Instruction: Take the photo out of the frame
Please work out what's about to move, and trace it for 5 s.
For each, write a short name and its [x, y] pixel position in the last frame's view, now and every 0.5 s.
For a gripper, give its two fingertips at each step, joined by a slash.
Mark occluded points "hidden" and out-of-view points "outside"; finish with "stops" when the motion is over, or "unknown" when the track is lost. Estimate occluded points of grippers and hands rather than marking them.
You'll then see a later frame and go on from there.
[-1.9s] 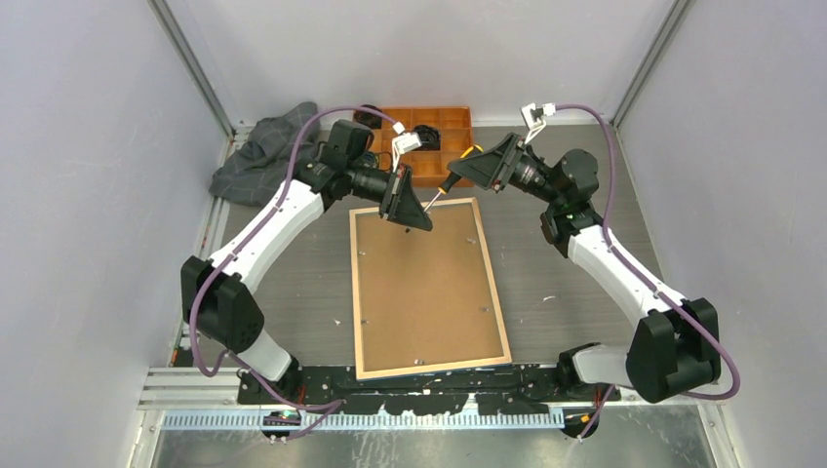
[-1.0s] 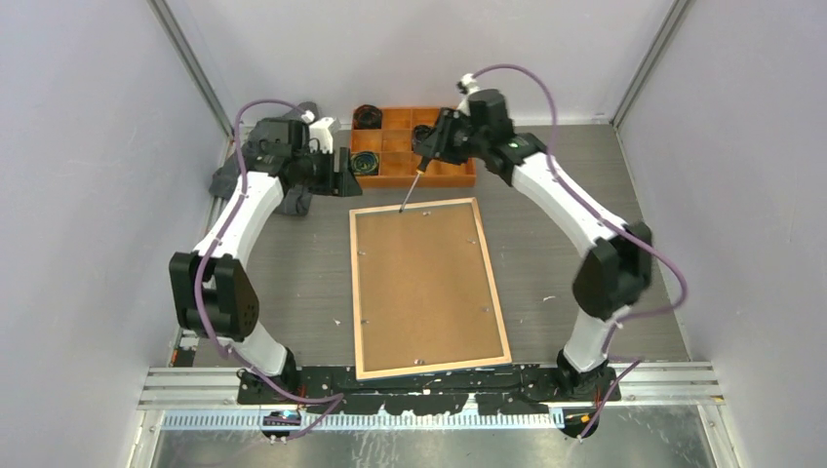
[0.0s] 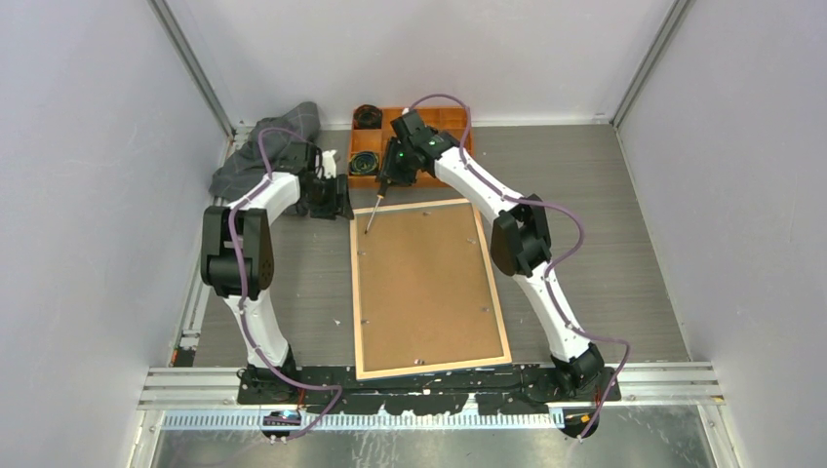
yellow and black screwdriver: [379, 202] [374, 211] [371, 218] [368, 219] [363, 220] [363, 222] [361, 225] [364, 220] [368, 211] [372, 213] [375, 216]
robot's right gripper: [377, 181]/[388, 185] [368, 197]/[378, 200] [367, 202]/[377, 205] [366, 202]/[376, 205] [354, 208]/[366, 208] [356, 218]/[368, 218] [357, 230]/[370, 231] [362, 213]/[374, 216] [369, 206]/[379, 211] [380, 205]/[389, 211] [384, 205]/[393, 211]

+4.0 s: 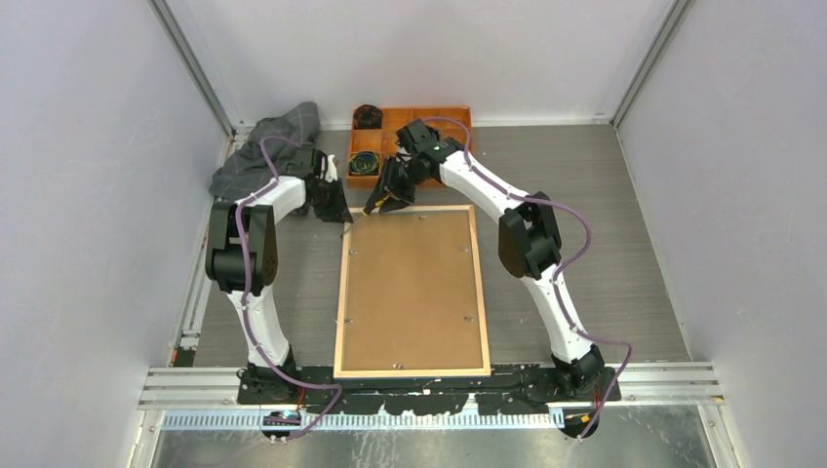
yellow and black screwdriver: [368, 211] [372, 213] [376, 216] [378, 219] [383, 217] [391, 213] stops
robot's left gripper: [347, 221]/[351, 220] [347, 221]/[351, 220] [348, 221]/[352, 220] [361, 220]/[365, 220] [362, 213]/[366, 213] [370, 209]/[375, 210] stops
robot's right gripper: [370, 206]/[379, 211] [380, 205]/[390, 210] [384, 205]/[393, 211] [380, 211]/[389, 217] [395, 195]/[404, 202] [400, 192]/[409, 199] [402, 202]/[411, 208] [403, 203]/[411, 210] [400, 200]/[409, 206] [394, 206]/[403, 212] [408, 198]/[417, 205]

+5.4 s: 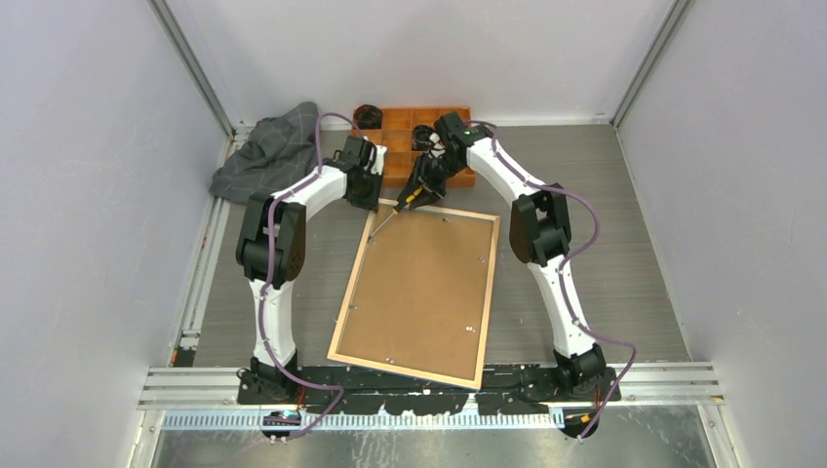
yellow and black screwdriver: [395, 211] [391, 213] [386, 215] [383, 232] [383, 232] [385, 221] [391, 232] [397, 251] [403, 255] [408, 240] [411, 225]
robot's left gripper: [373, 209]/[377, 210] [373, 209]/[377, 209] [370, 209]/[374, 209] [365, 207]/[369, 208] [365, 207]/[369, 207] [366, 206]/[370, 207] [354, 198]/[382, 196] [389, 214]/[395, 242] [393, 258]/[390, 277] [395, 264]/[396, 265] [401, 246]/[401, 246]
robot's right gripper: [399, 202]/[408, 208] [397, 204]/[406, 210] [390, 210]/[400, 215] [376, 247]/[387, 249] [380, 257]/[392, 256] [389, 242]/[401, 240] [403, 253]/[413, 251] [423, 269]/[427, 264] [434, 271]/[435, 264] [423, 246]/[430, 242] [418, 208]/[426, 211]

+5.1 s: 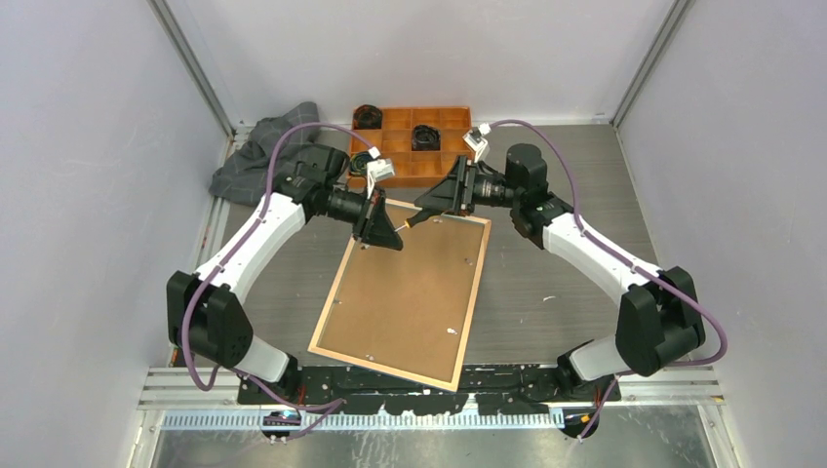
yellow and black screwdriver: [411, 221] [408, 217] [406, 211] [389, 240] [368, 248] [361, 262] stops
robot's left gripper: [402, 244]/[402, 245] [403, 241]/[403, 241] [353, 207]/[366, 213] [330, 224]/[349, 226] [329, 232]/[347, 235] [340, 237]/[352, 240] [347, 238]/[353, 239] [344, 238]/[353, 239] [342, 236]/[354, 239] [350, 238]/[362, 241] [355, 241]/[361, 243]
robot's right gripper: [416, 203]/[422, 207] [407, 204]/[410, 206] [407, 194]/[414, 196] [389, 230]/[399, 233] [365, 234]/[374, 239] [358, 249]/[368, 254] stops

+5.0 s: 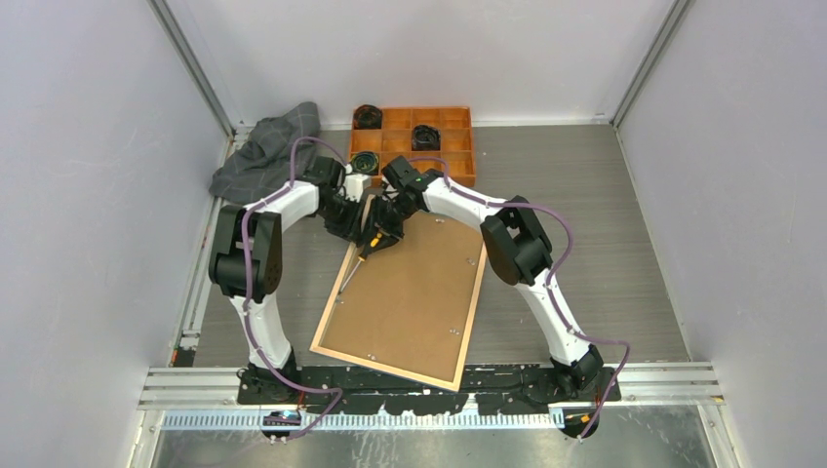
yellow and black screwdriver: [360, 261] [359, 266] [360, 267] [361, 272] [368, 283] [427, 253] [503, 238] [533, 244] [543, 242] [554, 244] [564, 246]
robot's right gripper: [359, 248]/[368, 252] [356, 254]/[365, 259] [353, 255]/[363, 259] [353, 261]/[364, 263] [353, 284]/[364, 282] [421, 229]/[430, 230] [500, 226]/[511, 227] [527, 234]/[538, 233] [539, 232]/[551, 230] [564, 235]/[584, 232] [564, 235]/[588, 232]

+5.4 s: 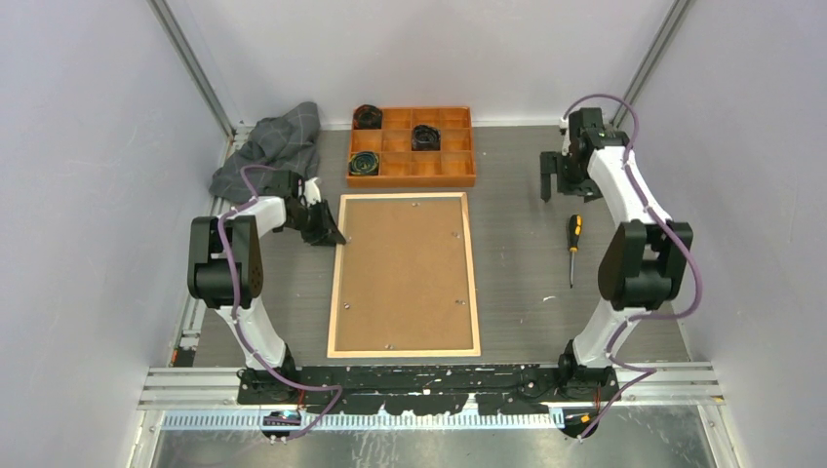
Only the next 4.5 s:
wooden picture frame: [403, 275] [403, 275] [403, 275] [403, 275] [403, 275] [404, 272] [417, 269] [415, 263] [414, 253] [415, 247]
robot's left gripper: [338, 243]/[343, 241] [324, 242]/[344, 236] [374, 239]/[391, 271] [426, 307]/[417, 347] [431, 332]/[421, 368] [429, 347]/[429, 350] [425, 343]/[424, 346] [424, 323]/[423, 326] [426, 304]/[425, 306] [431, 293]/[431, 296]
robot's right gripper: [546, 201]/[582, 200] [493, 215]/[523, 210] [504, 209]/[533, 206] [521, 209]/[550, 211] [524, 217]/[552, 215] [524, 214]/[552, 206] [518, 265]/[533, 232] [502, 287]/[501, 245] [495, 292]/[494, 251] [474, 272]/[480, 232]

